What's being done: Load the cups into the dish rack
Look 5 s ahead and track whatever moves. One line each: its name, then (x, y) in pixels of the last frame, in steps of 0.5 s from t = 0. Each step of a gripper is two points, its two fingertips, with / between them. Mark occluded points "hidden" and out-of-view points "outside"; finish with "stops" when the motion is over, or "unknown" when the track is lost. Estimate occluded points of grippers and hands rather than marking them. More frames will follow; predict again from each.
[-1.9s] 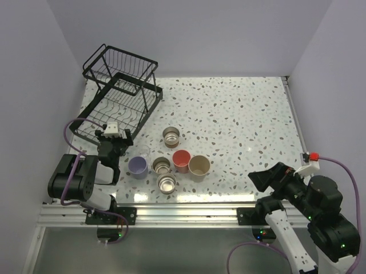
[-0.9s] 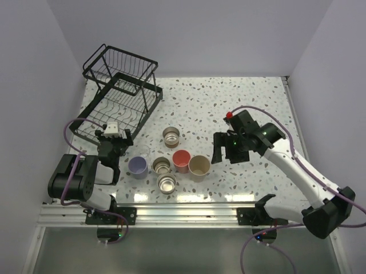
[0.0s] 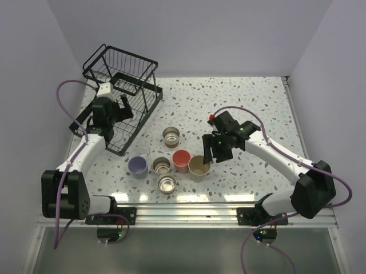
beige cup: (199, 168) (202, 168) (208, 164) (214, 153) (199, 132) (179, 114) (177, 111) (176, 111) (177, 112) (173, 110) (154, 106)
robot's left gripper: (111, 112)/(130, 108) (111, 116)/(130, 111) (117, 112)/(135, 109) (132, 107)/(145, 105) (152, 106)/(154, 110) (164, 107)/(162, 115) (167, 103)/(163, 111) (166, 103)/(163, 109) (165, 104)/(164, 108) (160, 99)/(165, 102) (143, 98)/(154, 98)
robot's right gripper: (204, 162)/(216, 161) (211, 169)/(214, 168) (218, 158)/(219, 158) (227, 157)/(228, 157) (198, 128)/(199, 128) (190, 121)/(190, 121) (185, 117)/(185, 117) (185, 117)/(185, 117) (184, 123)/(188, 124) (197, 131)/(205, 128) (205, 135)/(215, 131)

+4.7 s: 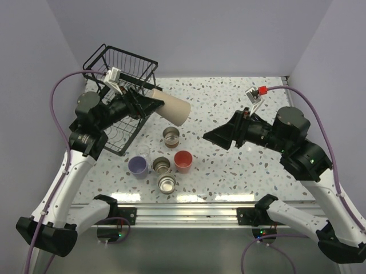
beige cup: (170, 107) (140, 104) (101, 116) (93, 121) (92, 120) (91, 121) (83, 123) stops
robot's left gripper: (155, 100)/(163, 101) (123, 100)/(138, 97) (77, 113)/(94, 105) (73, 120)/(88, 113) (77, 114)/(91, 107) (79, 114)/(92, 108) (70, 120)/(83, 113) (69, 120)/(83, 112) (64, 122)/(82, 112) (52, 106)/(71, 92) (69, 85)/(89, 74)
robot's right gripper: (204, 134)/(213, 129) (204, 135)/(215, 131) (206, 138)/(218, 133) (208, 137)/(221, 131) (210, 135)/(224, 129) (204, 134)/(220, 126) (206, 134)/(222, 126) (206, 135)/(222, 126) (209, 135)/(224, 127) (212, 136)/(227, 130) (219, 137)/(239, 136)

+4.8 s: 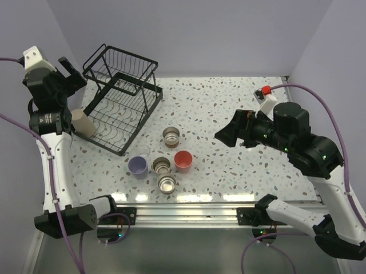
coral red cup: (183, 162) (183, 162) (183, 162) (183, 162) (184, 159) (196, 145) (202, 134) (196, 123) (178, 117) (173, 119) (176, 118)
robot's left gripper: (55, 85)/(78, 72) (94, 100)/(108, 89) (129, 126)/(144, 121) (136, 147)/(150, 143) (137, 148)/(152, 144) (139, 145)/(156, 141) (168, 143)/(186, 146) (176, 142)/(183, 146) (179, 131)/(177, 138) (169, 121)/(167, 129) (163, 112)/(166, 117)
robot's right gripper: (216, 134)/(234, 132) (210, 153)/(230, 152) (192, 164)/(210, 161) (184, 161)/(198, 158) (192, 156)/(192, 156) (204, 146)/(205, 146) (223, 134)/(224, 134) (208, 124)/(209, 124) (188, 121)/(189, 121) (184, 122)/(184, 123) (188, 122)/(188, 122)

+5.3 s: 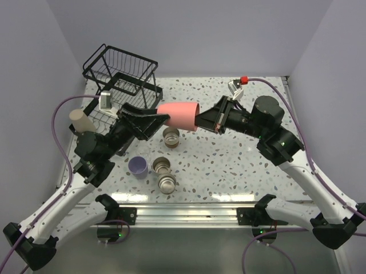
coral red cup: (178, 116) (170, 111) (162, 107) (136, 114) (106, 129) (102, 130) (99, 130) stops
robot's left gripper: (167, 110)/(170, 115) (171, 108)/(175, 113) (148, 96)/(160, 97) (120, 104)/(135, 104) (94, 121)/(108, 119) (93, 122)/(106, 119) (87, 124)/(99, 120) (84, 125)/(97, 121) (80, 128)/(99, 121) (72, 123)/(92, 113) (89, 124)/(109, 114)
robot's right gripper: (189, 121)/(189, 121) (191, 122)/(202, 129) (211, 130)/(228, 135) (220, 133)/(240, 137) (220, 134)/(241, 135) (225, 134)/(246, 134) (226, 135)/(247, 135) (224, 134)/(246, 134) (224, 134)/(246, 134) (220, 136)/(241, 134) (176, 161)/(194, 150)

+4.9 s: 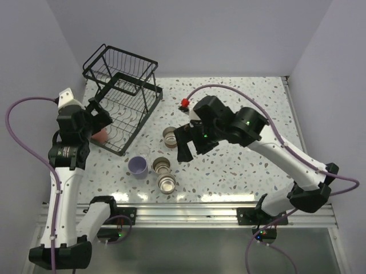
purple cup: (138, 167) (138, 167) (138, 167) (138, 167) (137, 166) (137, 164) (137, 164) (141, 164) (149, 164) (187, 129) (182, 127)
robot's left gripper: (87, 123)/(107, 112) (100, 146)/(118, 137) (106, 153)/(122, 143) (107, 152)/(124, 143) (107, 152)/(124, 144) (107, 152)/(124, 144) (107, 152)/(124, 144) (108, 153)/(125, 144) (105, 152)/(123, 143) (93, 142)/(114, 133) (92, 129)/(113, 122)
robot's right gripper: (179, 159)/(196, 149) (148, 170)/(163, 159) (136, 165)/(149, 158) (141, 171)/(152, 165) (140, 169)/(148, 166) (143, 162)/(155, 158) (141, 158)/(152, 155) (147, 162)/(149, 162) (157, 160)/(158, 160) (199, 126)/(200, 126) (196, 128)/(197, 128)

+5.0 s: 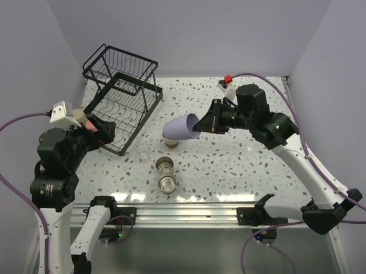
purple cup: (182, 127) (169, 120) (165, 115) (162, 113) (160, 113) (158, 113) (144, 114) (118, 122) (111, 134) stops
robot's left gripper: (93, 129)/(114, 122) (130, 126)/(141, 126) (141, 124)/(144, 129) (143, 121)/(143, 128) (145, 118)/(144, 123) (146, 117)/(146, 120) (134, 102)/(142, 100) (104, 126)/(117, 121) (101, 136)/(114, 132) (104, 132)/(117, 129) (106, 139)/(119, 135)
robot's right gripper: (195, 127)/(195, 127) (181, 121)/(181, 121) (178, 116)/(178, 117) (171, 120)/(172, 120) (166, 122)/(166, 123) (163, 119)/(169, 124) (192, 134)/(209, 135) (209, 144)/(229, 143) (216, 149)/(237, 148) (222, 153)/(243, 152) (223, 154)/(245, 152)

